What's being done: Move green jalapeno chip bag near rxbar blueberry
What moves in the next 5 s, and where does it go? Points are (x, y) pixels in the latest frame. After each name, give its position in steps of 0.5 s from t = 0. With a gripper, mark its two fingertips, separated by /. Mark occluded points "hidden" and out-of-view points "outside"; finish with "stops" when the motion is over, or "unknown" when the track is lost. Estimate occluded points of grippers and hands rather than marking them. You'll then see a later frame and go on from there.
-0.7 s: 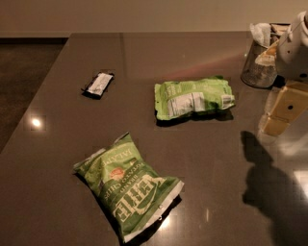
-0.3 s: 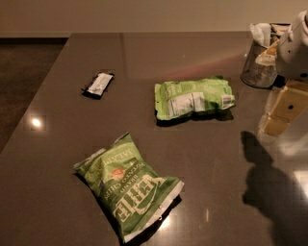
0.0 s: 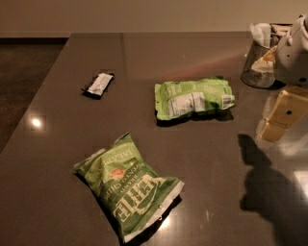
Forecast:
green jalapeno chip bag: (128, 186) (128, 186) (128, 186) (128, 186) (128, 186) (125, 183) (123, 179) (121, 171) (117, 144) (109, 118) (102, 106)
robot gripper: (260, 145)/(252, 68) (240, 177)/(231, 92) (206, 207)/(204, 114) (171, 231)/(176, 133) (146, 244)/(155, 146) (141, 227)/(148, 153) (136, 209)/(142, 160) (133, 184)/(136, 172) (128, 154)/(130, 146) (120, 124)/(123, 118) (111, 111)/(114, 105)

